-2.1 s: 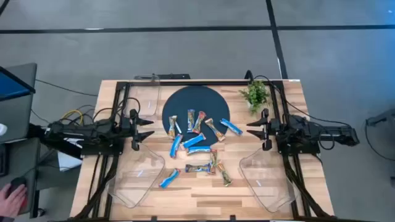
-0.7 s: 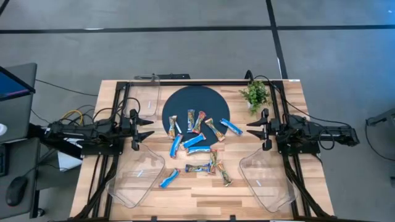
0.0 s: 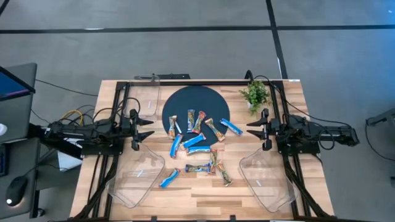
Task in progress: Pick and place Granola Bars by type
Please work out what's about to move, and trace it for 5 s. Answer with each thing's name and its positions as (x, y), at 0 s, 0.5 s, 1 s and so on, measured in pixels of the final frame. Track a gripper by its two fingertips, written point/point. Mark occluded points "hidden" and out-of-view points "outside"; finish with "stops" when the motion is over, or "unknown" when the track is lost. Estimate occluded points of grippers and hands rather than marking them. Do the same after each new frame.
robot's left gripper: (154, 123)/(155, 132) (154, 123)/(155, 132) (154, 123)/(154, 131) (154, 122)/(153, 123) (152, 116)/(152, 117) (153, 122)/(151, 123) (149, 117)/(145, 120) (157, 109)/(156, 116) (181, 107)/(183, 116) (193, 115)/(192, 123) (192, 117)/(191, 125)
robot's right gripper: (246, 130)/(246, 125) (246, 131)/(246, 125) (246, 130)/(246, 125) (247, 130)/(246, 125) (253, 122)/(251, 120) (253, 116)/(251, 115) (261, 110)/(258, 109) (257, 108)/(255, 104) (237, 109)/(236, 104) (231, 118)/(231, 113) (230, 121)/(229, 117)

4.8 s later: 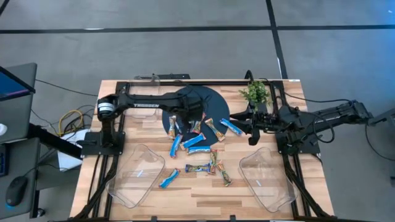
dark blue granola bar: (191, 121) (191, 121) (191, 121) (192, 123) (194, 126) (194, 126) (194, 126) (194, 125) (194, 123) (186, 110) (172, 91)
robot's left gripper: (192, 117)/(191, 125) (194, 114)/(195, 122) (187, 114)/(192, 120) (187, 119)/(193, 124) (191, 121)/(196, 126) (192, 119)/(198, 124) (190, 123)/(196, 128) (193, 124)/(195, 126) (194, 125)/(194, 125) (194, 116)/(194, 116) (174, 89)/(174, 89)

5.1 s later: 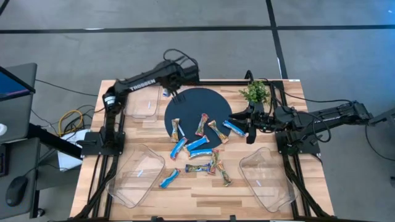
dark blue granola bar: (169, 87) (155, 90) (144, 93) (145, 95) (145, 97) (145, 99) stops
robot's left gripper: (171, 85)/(171, 85) (153, 82)/(153, 82) (142, 93)/(142, 93) (138, 92)/(141, 95) (145, 97)/(149, 101) (149, 95)/(153, 100) stops
robot's right gripper: (228, 120)/(229, 116) (229, 120)/(229, 116) (229, 113)/(230, 109) (225, 119)/(226, 115) (219, 125)/(221, 122) (216, 128)/(218, 124) (217, 131)/(220, 128) (215, 132)/(218, 129) (216, 133)/(219, 130) (217, 131)/(218, 131) (213, 129)/(213, 129)

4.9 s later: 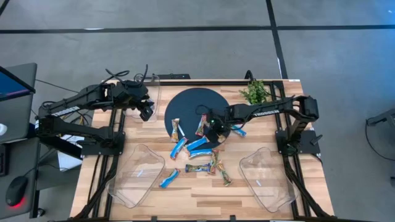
yellow granola bar: (217, 131) (218, 126) (251, 162) (264, 169) hidden (270, 175) stops
robot's left gripper: (150, 97)/(154, 102) (151, 93)/(155, 98) (163, 87)/(167, 93) (181, 100)/(183, 106) (186, 109)/(188, 115) (197, 118)/(200, 122) (200, 121)/(204, 125) (198, 120)/(205, 126) (200, 123)/(206, 129) (199, 122)/(204, 127) (202, 126)/(203, 128)
robot's right gripper: (214, 130)/(214, 130) (221, 130)/(221, 130) (254, 164)/(254, 164) (263, 169)/(263, 168) (258, 172)/(263, 165) (245, 153)/(251, 146) (243, 147)/(248, 140) (243, 146)/(248, 139) stops

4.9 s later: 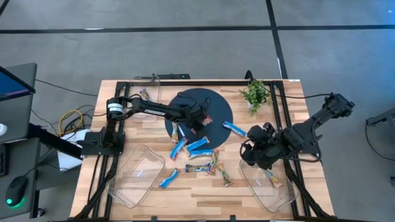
red granola bar: (202, 125) (206, 121) (189, 120) (170, 128) (150, 152) (141, 174) (141, 179) (141, 183) stops
light blue granola bar: (235, 129) (235, 130) (235, 130) (235, 130) (235, 130) (235, 130) (235, 130) (235, 130) (235, 130) (233, 129) (227, 125)
robot's left gripper: (201, 125)/(203, 128) (206, 121)/(206, 122) (192, 117)/(193, 117) (162, 129)/(162, 130) (147, 159)/(147, 161) (131, 170)/(132, 172) (127, 170)/(131, 176) (125, 169)/(131, 174) (125, 164)/(131, 169) stops
robot's right gripper: (242, 144)/(247, 137) (241, 140)/(246, 133) (239, 133)/(244, 126) (229, 127)/(231, 119) (234, 129)/(236, 122) (235, 130)/(237, 123) (234, 131)/(237, 124) (231, 132)/(235, 125) (231, 131)/(235, 124) (232, 132)/(235, 127) (230, 128)/(230, 127)

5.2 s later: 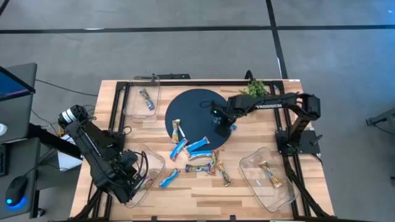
light blue granola bar: (225, 123) (207, 110) (191, 102) (179, 113) (177, 114) stops
robot's left gripper: (125, 162)/(130, 167) (131, 157)/(136, 163) (135, 150)/(139, 156) (146, 133)/(148, 137) (148, 123)/(150, 127) (145, 93)/(148, 96) (173, 95)/(173, 100) (175, 108)/(173, 112) (177, 109)/(175, 112) stops
robot's right gripper: (223, 123)/(223, 122) (194, 101)/(194, 101) (188, 103)/(188, 103) (172, 115)/(173, 114) (179, 113)/(182, 109) (197, 105)/(199, 97) (222, 115)/(224, 107) (231, 141)/(235, 133) (233, 148)/(237, 141) stops

